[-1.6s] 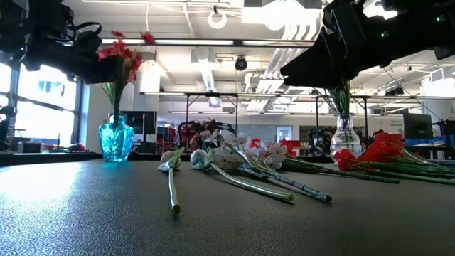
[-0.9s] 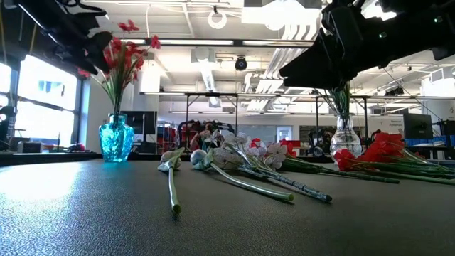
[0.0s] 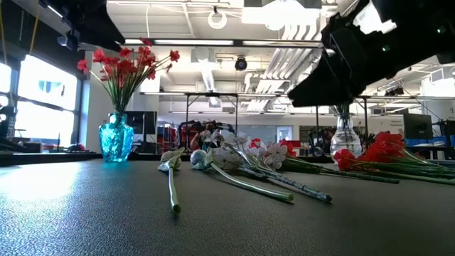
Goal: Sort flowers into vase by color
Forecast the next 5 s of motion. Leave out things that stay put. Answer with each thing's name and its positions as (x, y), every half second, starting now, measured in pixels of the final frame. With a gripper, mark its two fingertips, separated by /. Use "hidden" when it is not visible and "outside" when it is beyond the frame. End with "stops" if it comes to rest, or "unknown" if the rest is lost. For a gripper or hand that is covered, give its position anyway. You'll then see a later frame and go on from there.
white tulip with green leaves: (171, 175) (171, 175) (171, 175) (180, 176) (114, 164) (181, 57) (197, 40) (236, 42) (296, 43) (347, 44) (361, 46)
white blossom bunch: (260, 163) (260, 163) (260, 163) (260, 163) (260, 163) (260, 163) (260, 163) (272, 163) (293, 162) (308, 162) (302, 161)
red flower with dark stem: (307, 164) (307, 164) (307, 164) (307, 164) (307, 164) (307, 164) (307, 164) (315, 164) (328, 163) (338, 163) (338, 163)
left gripper: (119, 50)/(125, 41) (135, 96)/(147, 86) (151, 142)/(168, 131) (164, 169)/(180, 160) (173, 158)/(178, 156) (202, 27)/(205, 23) outside outside outside (180, 61)/(185, 55) (182, 56)/(189, 50)
right gripper: (288, 95)/(293, 105) (289, 99)/(295, 109) (290, 102)/(296, 112) (291, 103)/(297, 113) (291, 104)/(297, 114) (281, 57)/(278, 72) (227, 14)/(226, 25) (235, 11)/(237, 16) (291, 18)/(295, 22) (340, 24)/(345, 27) (353, 27)/(358, 29)

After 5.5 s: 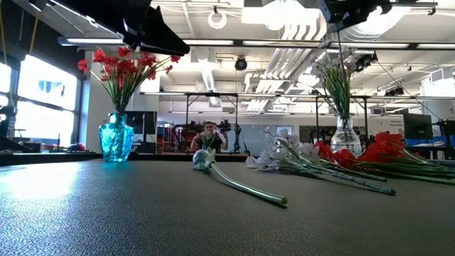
white tulip with green leaves: (341, 47) (332, 60) (341, 71) (345, 80) (347, 83) (347, 85) (345, 82) (341, 82) stops
left gripper: (183, 55)/(190, 50) (183, 57)/(189, 51) (181, 62)/(187, 56) (181, 61)/(187, 55) (182, 58)/(189, 52) (183, 57)/(189, 52) (183, 57)/(189, 51) (182, 53)/(188, 47) (173, 41)/(177, 32) (119, 90)/(124, 83) (107, 106)/(115, 99)
right gripper: (331, 29)/(338, 31) (321, 50)/(327, 52) (332, 62)/(339, 64) (331, 57)/(347, 55) (337, 45)/(352, 43) (338, 46)/(343, 44) (333, 31)/(341, 31) (333, 14)/(343, 20) (359, 48)/(364, 47) (415, 103)/(425, 106) (426, 159)/(445, 163)

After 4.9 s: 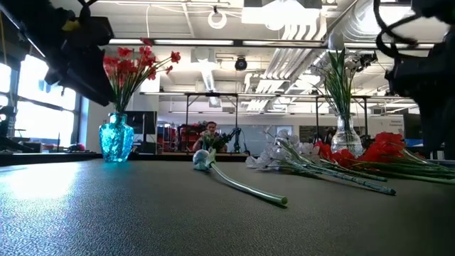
red flower bunch: (401, 157) (394, 158) (348, 73) (305, 0) (249, 0) (238, 3) (211, 11) (178, 21) (119, 34) (117, 44) (119, 55)
red tulip with long stem: (384, 171) (380, 171) (370, 171) stops
red flower with dark stem: (338, 163) (338, 163) (307, 157) stops
left gripper: (105, 106)/(114, 99) (112, 106)/(121, 99) (121, 99)/(126, 92) (192, 31)/(191, 17) (238, 19)/(237, 4) (249, 8)/(248, 1) (216, 25)/(217, 20) (175, 48)/(178, 43) (121, 50)/(119, 46) (119, 55)/(119, 50) (127, 64)/(128, 57)
right gripper: (427, 155)/(449, 161) (422, 175)/(429, 174) (370, 90)/(377, 96) (320, 20)/(325, 25) (281, 3)/(287, 4) (264, 0)/(269, 2) (265, 0)/(266, 6) (269, 0)/(266, 11) (249, 21)/(252, 36) (249, 16)/(251, 30) (249, 16)/(251, 29)

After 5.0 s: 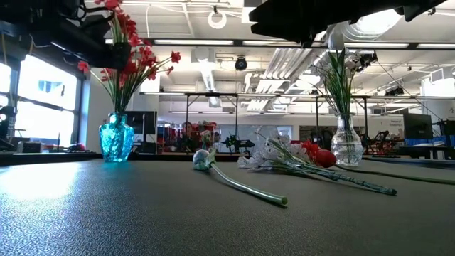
red flower bunch: (119, 55) (119, 67) (117, 71) (116, 77) (112, 81) stops
left gripper: (127, 64)/(128, 57) (129, 77)/(132, 69) (119, 87)/(130, 68) (105, 79)/(118, 78) (94, 73)/(107, 73) (87, 41)/(100, 41) (118, 38)/(126, 30) (141, 49)/(144, 36) (145, 78)/(150, 70) (146, 87)/(154, 80) (146, 87)/(154, 80)
right gripper: (249, 16)/(251, 29) (249, 16)/(251, 29) (249, 16)/(251, 29) (249, 16)/(251, 29) (249, 16)/(251, 29) (249, 18)/(251, 31) (288, 102)/(294, 112) (312, 128)/(325, 144) (333, 149)/(343, 146) (337, 163)/(347, 160) (327, 165)/(331, 164)

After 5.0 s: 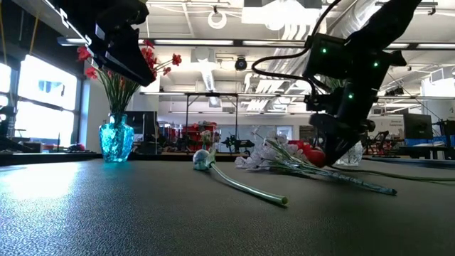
red tulip with long stem: (363, 170) (364, 171) (359, 169) (354, 168) (320, 111) (287, 54) (252, 47) (254, 48) (243, 48) (197, 43) (140, 47)
red flower with dark stem: (301, 157) (301, 157) (297, 157) (293, 157) stops
left gripper: (146, 87)/(154, 80) (146, 87)/(154, 80) (149, 85)/(157, 78) (151, 83)/(159, 76) (178, 56)/(181, 46) (204, 30)/(203, 17) (243, 27)/(244, 11) (250, 18)/(250, 4) (242, 17)/(243, 10) (201, 35)/(204, 30) (147, 36)/(150, 32)
right gripper: (327, 165)/(331, 164) (319, 134)/(323, 135) (318, 151)/(323, 152) (318, 168)/(323, 169) outside outside outside outside outside (270, 0)/(273, 2) (256, 3)/(259, 14)

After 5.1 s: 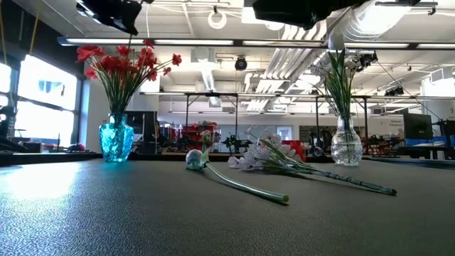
red tulip with long stem: (129, 48) (126, 55) (127, 60) (126, 66) (125, 72) (124, 78) stops
left gripper: (135, 35)/(138, 31) (132, 39)/(134, 36) (132, 44)/(135, 41) (130, 54)/(134, 50) (129, 64)/(133, 59) (127, 73)/(132, 68) (128, 61)/(134, 56) (129, 49)/(136, 44) (130, 46)/(137, 41) stops
right gripper: (252, 4)/(255, 17) (252, 9)/(255, 22) (252, 9)/(255, 23) (252, 9)/(255, 23) (252, 9)/(255, 23) (252, 9)/(255, 23) (252, 10)/(255, 24) (253, 11)/(255, 25) (253, 13)/(255, 26) (254, 15)/(255, 28) (254, 17)/(256, 30)

